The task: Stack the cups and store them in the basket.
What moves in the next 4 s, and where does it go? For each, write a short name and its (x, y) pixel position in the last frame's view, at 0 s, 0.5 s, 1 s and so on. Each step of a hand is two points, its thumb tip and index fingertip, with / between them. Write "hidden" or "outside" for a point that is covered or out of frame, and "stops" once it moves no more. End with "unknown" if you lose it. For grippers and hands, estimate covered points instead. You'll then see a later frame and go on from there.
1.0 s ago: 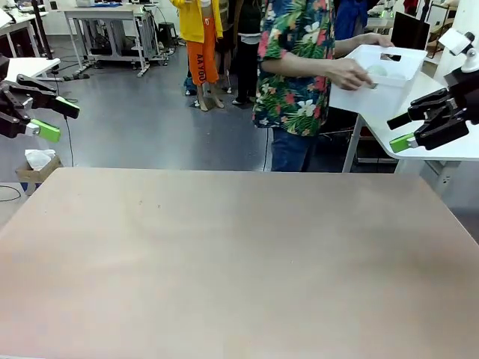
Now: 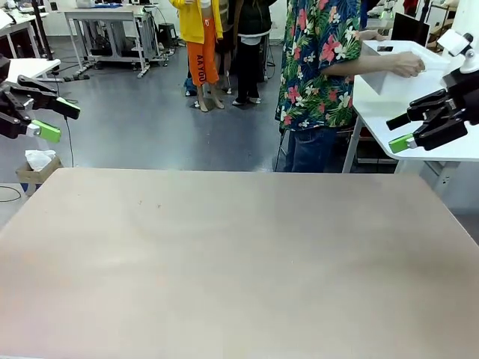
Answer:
white plastic basket: (405, 70) (408, 77) (409, 85) (409, 90) (409, 94) stops
hand on the left: (419, 60)/(424, 69) (424, 68)/(428, 77) (427, 76)/(430, 85) (429, 83)/(431, 92) (421, 93)/(422, 101) (377, 116)/(375, 123) (333, 140)/(328, 144) (323, 143)/(317, 148) (321, 142)/(315, 148)
hand on the right: (380, 38)/(388, 39) (388, 47)/(393, 48) (391, 55)/(395, 55) (392, 61)/(397, 61) (392, 65)/(397, 65) outside outside outside outside

